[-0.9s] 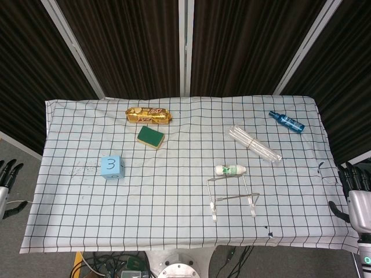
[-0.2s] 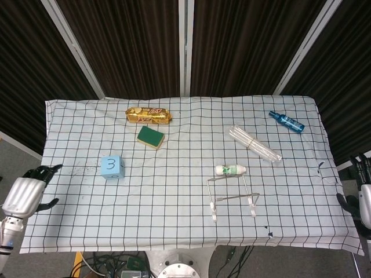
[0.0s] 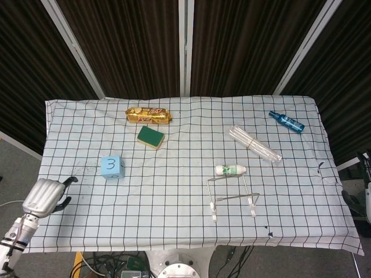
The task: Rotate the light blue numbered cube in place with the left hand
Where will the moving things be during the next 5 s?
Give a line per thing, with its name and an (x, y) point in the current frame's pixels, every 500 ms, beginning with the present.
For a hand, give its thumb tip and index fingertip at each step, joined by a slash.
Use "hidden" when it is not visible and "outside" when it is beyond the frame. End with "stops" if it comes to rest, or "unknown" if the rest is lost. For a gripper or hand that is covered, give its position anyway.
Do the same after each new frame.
light blue numbered cube: (112, 167) (112, 167) (112, 167) (110, 165) (109, 162) (112, 156) stops
left robot hand: (70, 198)/(77, 180) (95, 204)/(106, 187) (100, 200)/(112, 179) (93, 195)/(105, 174) (89, 187)/(99, 166) (89, 175)/(100, 155) (89, 169)/(99, 149) (88, 160)/(97, 140) (98, 152)/(106, 131) (106, 152)/(113, 134) (110, 158)/(118, 142)

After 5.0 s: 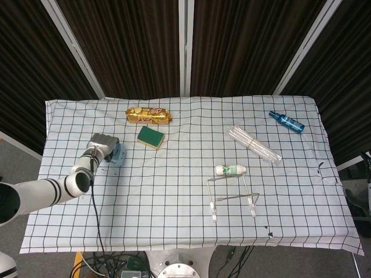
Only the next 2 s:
light blue numbered cube: (114, 154) (115, 161) (113, 166) stops
left robot hand: (110, 158)/(118, 142) (114, 168)/(125, 153) (111, 178)/(123, 164) (108, 173)/(116, 163) (46, 178)/(46, 149)
right robot hand: (347, 190)/(362, 153) (347, 191)/(363, 153) (348, 191)/(364, 153) (350, 191)/(365, 153) (341, 200)/(352, 162)

